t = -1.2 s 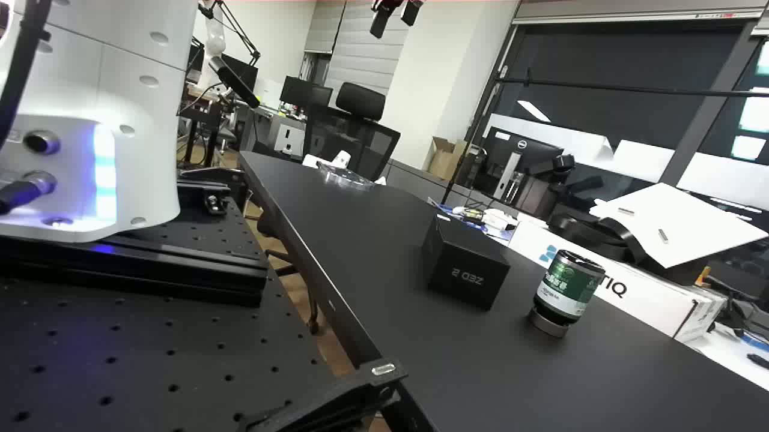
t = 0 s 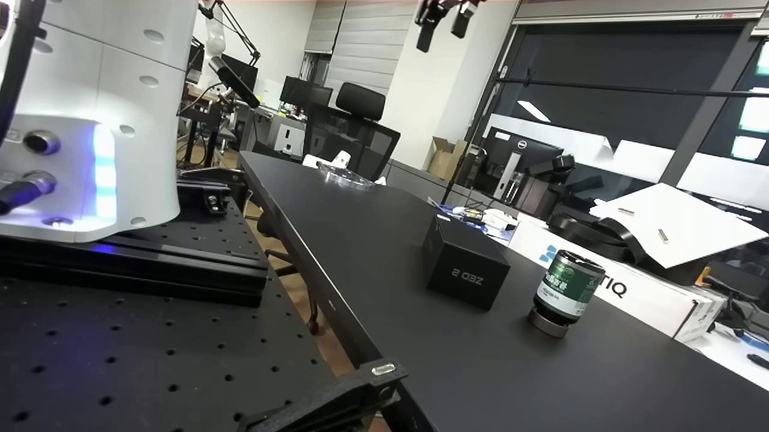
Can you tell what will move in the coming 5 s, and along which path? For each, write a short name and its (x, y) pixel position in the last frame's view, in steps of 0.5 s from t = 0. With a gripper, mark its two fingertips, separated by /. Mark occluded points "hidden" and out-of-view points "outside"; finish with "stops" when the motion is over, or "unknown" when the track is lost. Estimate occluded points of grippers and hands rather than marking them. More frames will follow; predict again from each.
green bottle with white label: (566, 293) (566, 293) (566, 293) (566, 293) (566, 293) (566, 293) (566, 293) (566, 293) (565, 293) (567, 255) (558, 204)
black robot gripper: (423, 49)/(458, 36) (502, 82)/(530, 75) (580, 114)/(603, 114) (612, 163)/(625, 166) (609, 206)/(615, 210) (600, 224)/(605, 230) (590, 242)/(595, 249) (581, 255)/(585, 262) (573, 262)/(576, 269) (574, 231)/(576, 237) (564, 185)/(566, 189)

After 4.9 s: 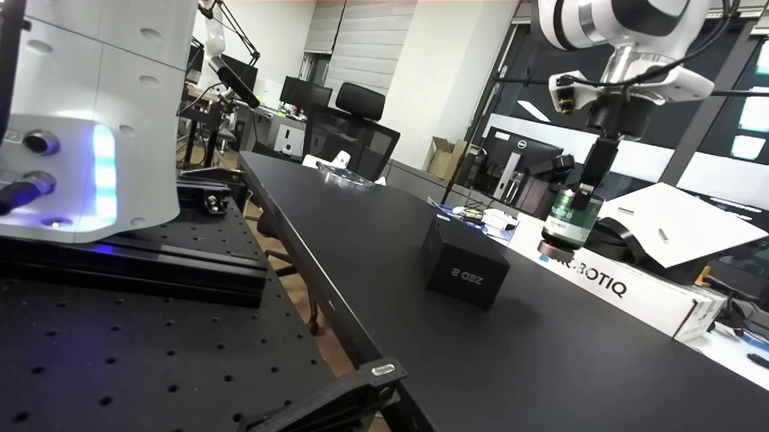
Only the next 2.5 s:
green bottle with white label: (570, 223) (527, 154) (489, 150) (487, 170) (485, 190) (484, 204)
black robot gripper: (576, 204)/(578, 209) (533, 137)/(535, 140) (496, 130)/(497, 131) (494, 150)/(496, 152) (492, 170)/(494, 174) (490, 184)/(493, 188)

